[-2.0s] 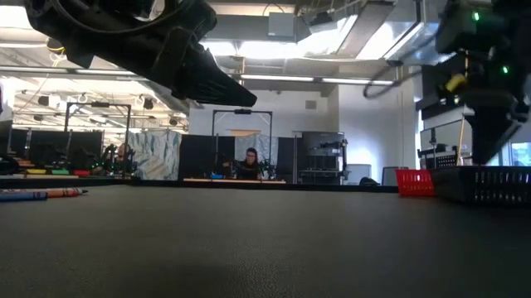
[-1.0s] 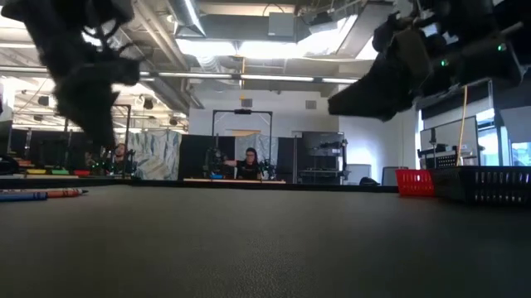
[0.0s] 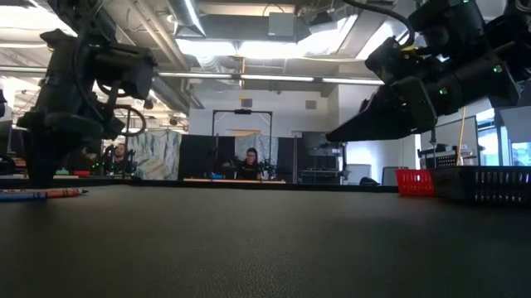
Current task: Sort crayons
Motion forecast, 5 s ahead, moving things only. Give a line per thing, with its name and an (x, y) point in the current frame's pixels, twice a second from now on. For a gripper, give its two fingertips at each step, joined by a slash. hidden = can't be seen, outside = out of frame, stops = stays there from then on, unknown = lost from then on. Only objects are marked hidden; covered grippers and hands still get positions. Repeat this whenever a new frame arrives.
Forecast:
grey-wrapped crayon: (10, 190) (10, 190) (10, 190) (10, 190) (68, 164) (126, 138) (175, 124) (219, 119) (262, 114) (252, 111) (248, 108)
left gripper: (37, 189)/(45, 187) (31, 190)/(38, 189) (8, 190)/(16, 188) (5, 192)/(12, 190) (61, 168)/(67, 166) (118, 144)/(122, 142) (169, 133)/(172, 131) (216, 130)/(217, 128) (264, 127)/(262, 126) (254, 123)/(253, 122) (251, 121)/(249, 119)
right gripper: (328, 139)/(326, 136) (328, 139)/(326, 136) (328, 139)/(326, 136) (329, 141)/(327, 137) (328, 139)/(327, 135) (328, 137)/(326, 133) (321, 134)/(318, 128) (309, 128)/(305, 121) (297, 123)/(291, 113) (251, 97)/(251, 95) (234, 87)/(237, 89)

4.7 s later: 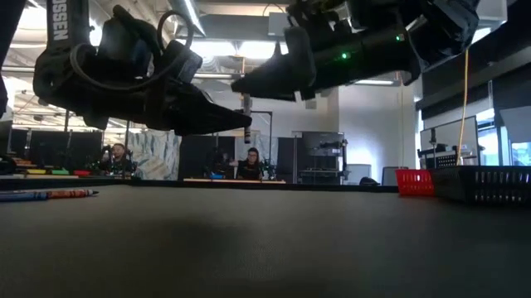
grey-wrapped crayon: (247, 109) (248, 106) (279, 84) (306, 66) (325, 71) (392, 94) (460, 129) (475, 153) hidden hidden hidden
left gripper: (251, 122)/(249, 120) (251, 121)/(249, 118) (244, 94)/(242, 94) (229, 57)/(226, 59) (218, 109)/(218, 108) (218, 151)/(218, 149) (220, 150)/(220, 148) (215, 144)/(215, 141) (201, 128)/(202, 126) (141, 152)/(146, 149) (81, 175)/(90, 172)
right gripper: (232, 86)/(236, 88) (235, 87)/(237, 90) (268, 68)/(270, 70) (294, 52)/(297, 55) (311, 57)/(313, 59) (370, 84)/(370, 84) (439, 128)/(436, 125) (443, 146)/(440, 144) (384, 115)/(381, 113) (356, 110)/(354, 107) (328, 104)/(327, 102)

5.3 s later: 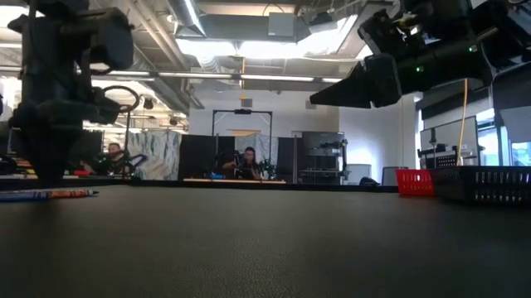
grey-wrapped crayon: (43, 191) (45, 192) (50, 190) (104, 156) (208, 106) (266, 92) (302, 94) (338, 97) (374, 100) (443, 122) (473, 151)
dark-tipped crayon with pale wrapper: (56, 193) (66, 195) stops
blue crayon: (12, 197) (13, 198) (14, 202) (16, 207) stops
orange crayon: (47, 195) (40, 196) (16, 198) (3, 200) hidden hidden hidden hidden hidden hidden hidden
left gripper: (46, 189)/(56, 186) (46, 192)/(56, 190) (54, 191)/(60, 189) (110, 157)/(114, 155) (212, 104)/(214, 102) (269, 90)/(270, 87) (280, 94)/(280, 93) (274, 102)/(272, 102) (267, 109)/(264, 112) stops
right gripper: (311, 101)/(310, 99) (311, 101)/(310, 99) (311, 102)/(311, 99) (312, 103)/(311, 100) (307, 83)/(309, 83) (288, 66)/(291, 70) (297, 69)/(299, 73) (329, 79)/(331, 82) (361, 89)/(364, 90) (426, 118)/(422, 114) (461, 153)/(458, 151)

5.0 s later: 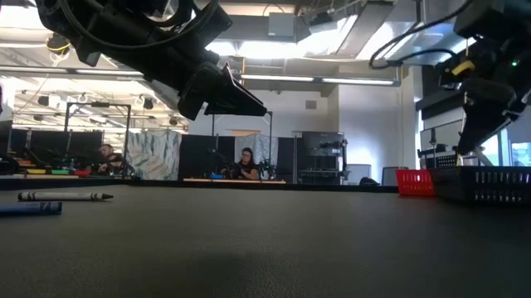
dark-tipped crayon with pale wrapper: (66, 196) (66, 196) (66, 196) (66, 196) (66, 196) (66, 196) (66, 196) (89, 180) (183, 117) (218, 73) (228, 58)
left gripper: (266, 111)/(263, 113) (266, 111)/(263, 113) (266, 108)/(263, 111) (224, 75)/(223, 75) (138, 122)/(145, 120) (66, 179)/(75, 176) (64, 200)/(74, 195) (90, 184)/(96, 180) (184, 119)/(187, 115) (220, 73)/(221, 70) (231, 55)/(231, 52)
right gripper: (461, 153)/(458, 151) (467, 171)/(460, 166) (417, 137)/(410, 132) (365, 101)/(362, 93) (343, 117)/(340, 112) (341, 128)/(339, 124) (341, 128)/(339, 124) (338, 123)/(336, 119) (318, 98)/(316, 96) (272, 54)/(275, 65) (227, 15)/(232, 32)

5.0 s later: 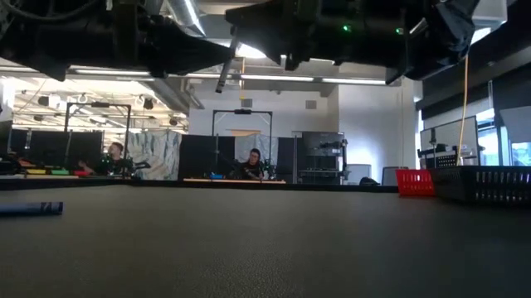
dark-tipped crayon with pale wrapper: (228, 58) (234, 51) (270, 66) (359, 108) (430, 128) (462, 142) (471, 154) hidden hidden hidden hidden
left gripper: (231, 55)/(231, 52) (233, 53)/(231, 51) (229, 84)/(226, 86) (223, 106)/(221, 109) (223, 106)/(221, 109) (223, 107)/(221, 110) (224, 106)/(221, 109) (221, 110)/(218, 113) (193, 134)/(195, 134) (74, 135)/(89, 137) (7, 142)/(26, 143)
right gripper: (227, 15)/(232, 32) (229, 28)/(232, 34) (262, 54)/(264, 56) (345, 101)/(347, 101) (412, 121)/(411, 119) (444, 138)/(441, 135) (444, 150)/(440, 146) (386, 126)/(382, 122) (314, 106)/(312, 101) (315, 108)/(313, 104) (335, 117)/(332, 111)

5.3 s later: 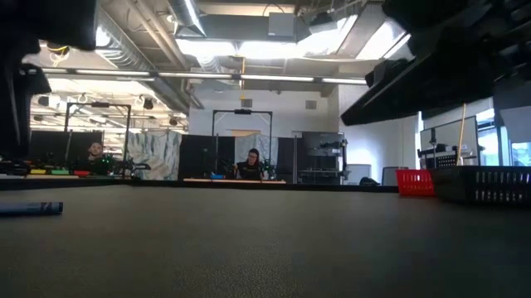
blue crayon: (17, 209) (17, 209) (17, 209) (62, 150) (126, 99) (216, 60) (288, 30) (286, 30) (349, 46) hidden hidden
left gripper: (4, 158)/(22, 157) (0, 192)/(12, 188) (0, 212)/(1, 205) (53, 153)/(57, 147) (124, 100)/(128, 96) (220, 56)/(220, 55) (296, 20)/(294, 23) (295, 18)/(293, 21) (282, 17)/(277, 31) stops
right gripper: (346, 123)/(343, 117) (347, 123)/(343, 117) (347, 123)/(343, 117) (342, 112)/(339, 105) (328, 87)/(327, 84) (302, 42)/(303, 49) (280, 7)/(284, 20) (280, 7)/(283, 14) (329, 30)/(332, 34) outside outside

